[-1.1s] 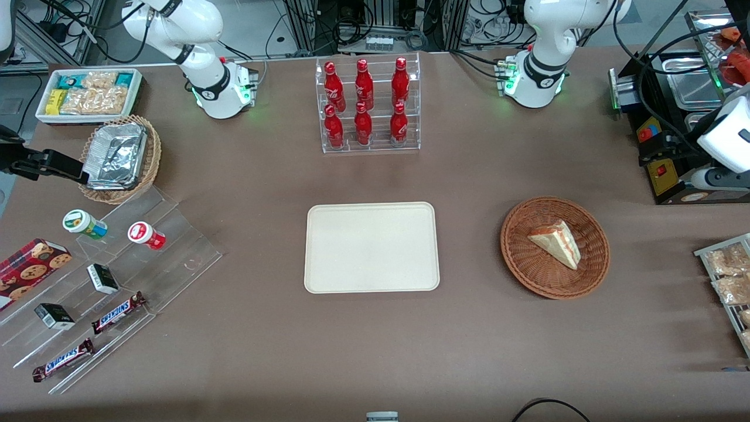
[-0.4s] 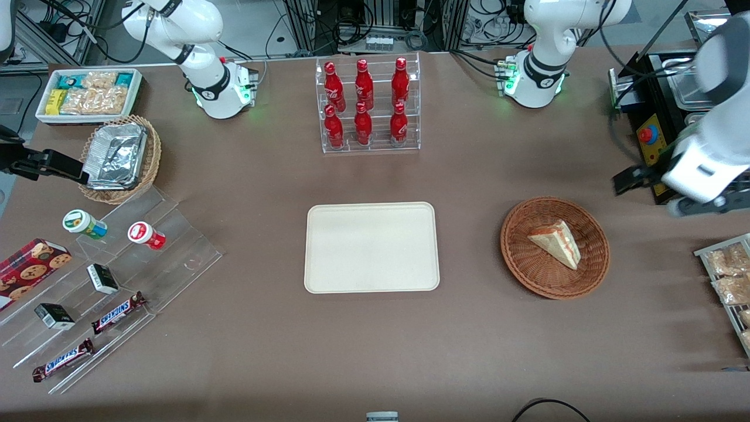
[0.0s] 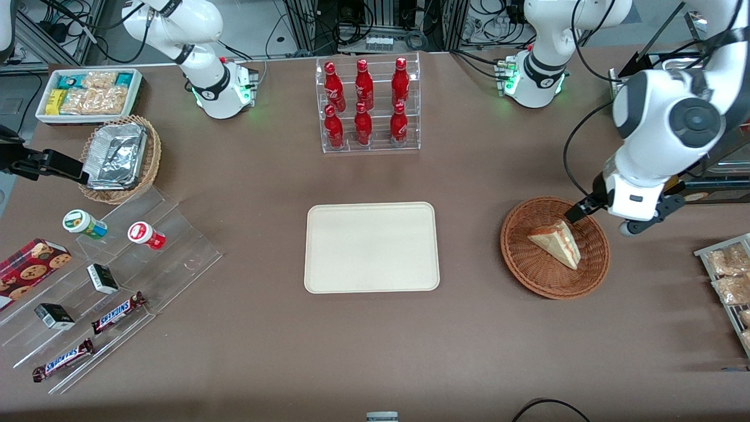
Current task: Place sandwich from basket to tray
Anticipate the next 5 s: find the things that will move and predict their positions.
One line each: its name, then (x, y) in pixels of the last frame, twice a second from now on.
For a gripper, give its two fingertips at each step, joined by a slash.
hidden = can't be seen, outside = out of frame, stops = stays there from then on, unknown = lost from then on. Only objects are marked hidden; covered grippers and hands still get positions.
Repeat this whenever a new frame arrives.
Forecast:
triangular sandwich: (559, 243) (559, 243) (559, 243) (559, 243) (557, 239) (519, 230) (456, 217) (396, 227) (380, 237) (375, 246) (373, 251)
gripper: (572, 219)/(602, 200) (566, 226)/(587, 204) (554, 235)/(572, 213) (550, 240)/(565, 221) (549, 238)/(555, 232) (533, 203)/(538, 199) (453, 189)/(459, 187) (389, 202)/(394, 201) (378, 234)/(383, 234) (371, 236)/(376, 236) (364, 237)/(388, 234)

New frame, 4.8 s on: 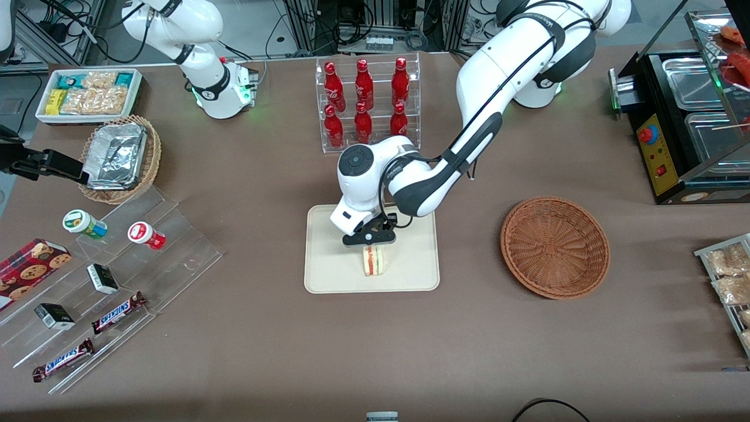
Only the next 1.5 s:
gripper: (366, 237)/(381, 235) (367, 226)/(401, 218) (451, 201)/(492, 188) (534, 175)/(581, 167)

